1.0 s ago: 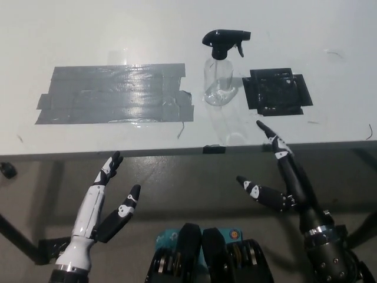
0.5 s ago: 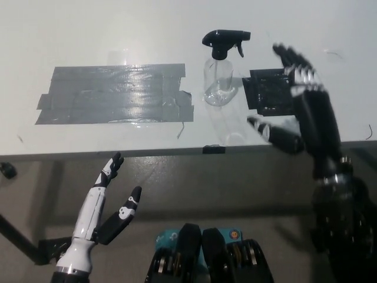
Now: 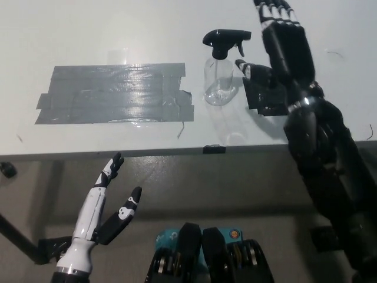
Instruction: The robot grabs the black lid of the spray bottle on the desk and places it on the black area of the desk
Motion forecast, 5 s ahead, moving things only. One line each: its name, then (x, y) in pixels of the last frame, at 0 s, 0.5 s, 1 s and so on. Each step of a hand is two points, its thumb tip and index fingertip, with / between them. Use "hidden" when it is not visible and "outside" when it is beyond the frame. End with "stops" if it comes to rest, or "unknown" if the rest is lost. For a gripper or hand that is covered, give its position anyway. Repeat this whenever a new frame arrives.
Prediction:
left robot hand: (138, 188)/(118, 154) (140, 187)/(120, 153) (140, 185)/(120, 149) (141, 185)/(120, 148) (141, 182)/(121, 145) (142, 181)/(121, 143) (144, 178)/(124, 140) (145, 176)/(126, 138) (146, 174)/(128, 134) (149, 172)/(132, 131) (149, 171)/(134, 130)
right robot hand: (237, 62)/(250, 0) (223, 57)/(228, 0) (225, 55)/(220, 0) (231, 46)/(225, 0) (235, 41)/(226, 0) (238, 54)/(224, 9) (232, 47)/(219, 1) (234, 43)/(221, 0) (235, 40)/(223, 0) (231, 48)/(218, 5) (231, 58)/(216, 6)

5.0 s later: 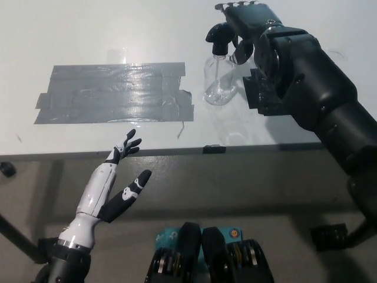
black spray bottle lid: (225, 37) (225, 37) (230, 44) (224, 37) hidden (312, 67) (322, 79) (329, 88) (325, 88) (327, 89) (328, 89)
left robot hand: (149, 171)/(134, 130) (149, 170)/(134, 129) (154, 171)/(138, 129) (159, 173)/(142, 131) (160, 174)/(143, 133) (159, 174)/(142, 133) (159, 174)/(141, 133) (157, 174)/(141, 135) (152, 196)/(139, 160) (153, 212)/(136, 175) (154, 214)/(136, 177)
right robot hand: (231, 58)/(216, 6) (236, 47)/(221, 5) (237, 62)/(233, 35) (232, 47)/(229, 25) outside outside (278, 24)/(312, 0) (273, 83)/(297, 34) (251, 187)/(266, 121) (241, 217)/(252, 155) (240, 222)/(248, 162)

